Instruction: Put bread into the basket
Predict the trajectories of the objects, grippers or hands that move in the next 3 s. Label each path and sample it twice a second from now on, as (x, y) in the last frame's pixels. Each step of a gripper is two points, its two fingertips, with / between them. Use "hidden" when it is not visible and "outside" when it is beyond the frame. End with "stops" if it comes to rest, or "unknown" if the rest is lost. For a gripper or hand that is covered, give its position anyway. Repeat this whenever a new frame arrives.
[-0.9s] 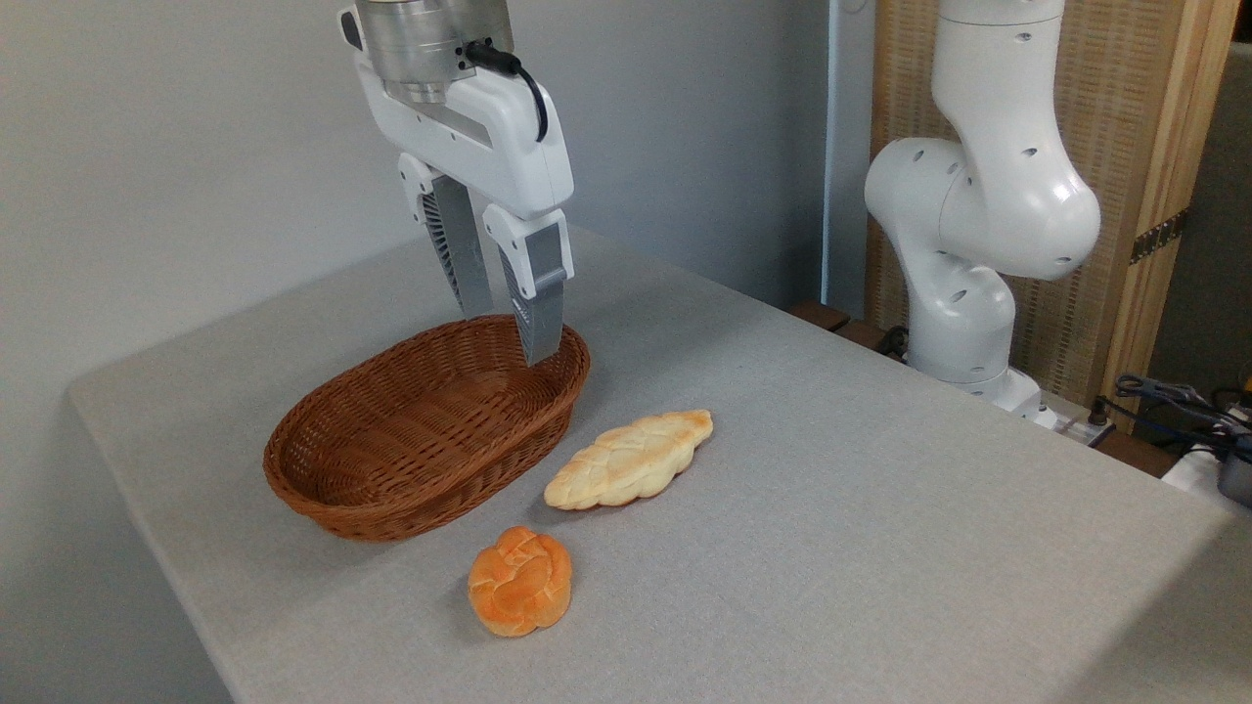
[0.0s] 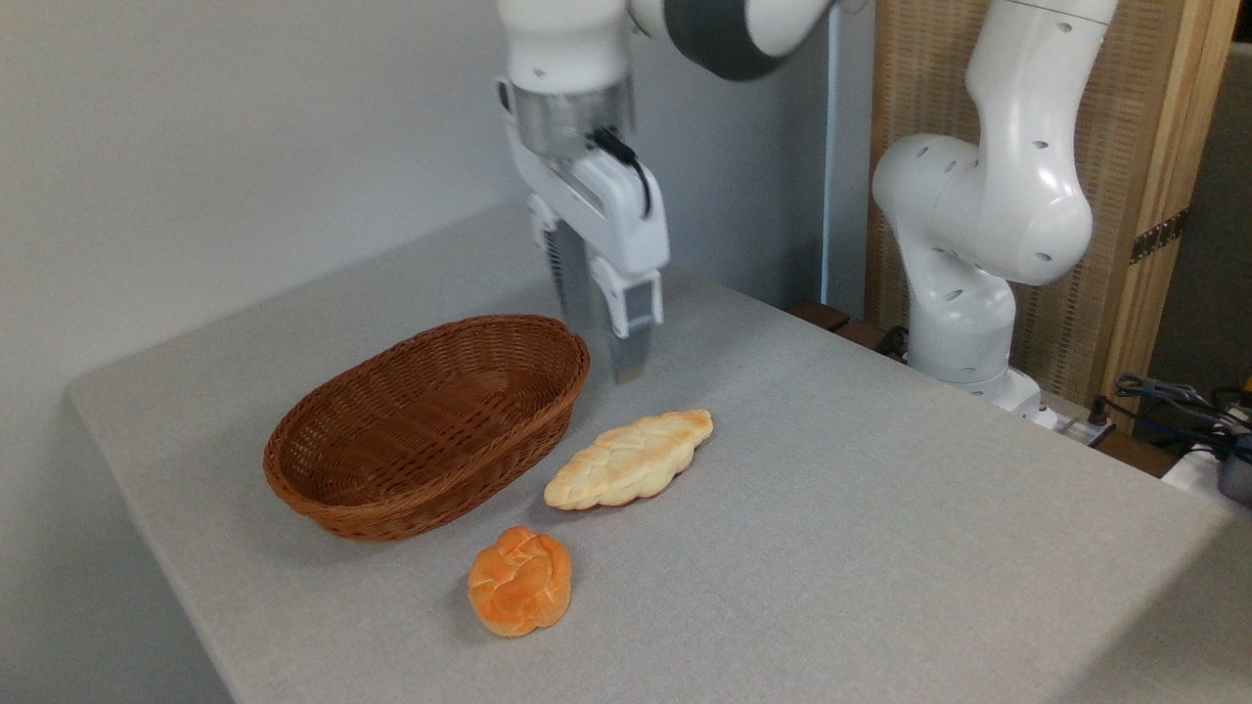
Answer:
long pale bread loaf: (628, 460) (629, 445) (631, 431) (632, 417) (561, 417) (491, 418) (434, 418)
white robot gripper with gray fingers: (583, 340)/(628, 379) (602, 354)/(641, 389) (622, 368)/(654, 399) (642, 381)/(667, 409) (561, 372)/(588, 400) (480, 362)/(509, 392) (415, 354)/(446, 385)

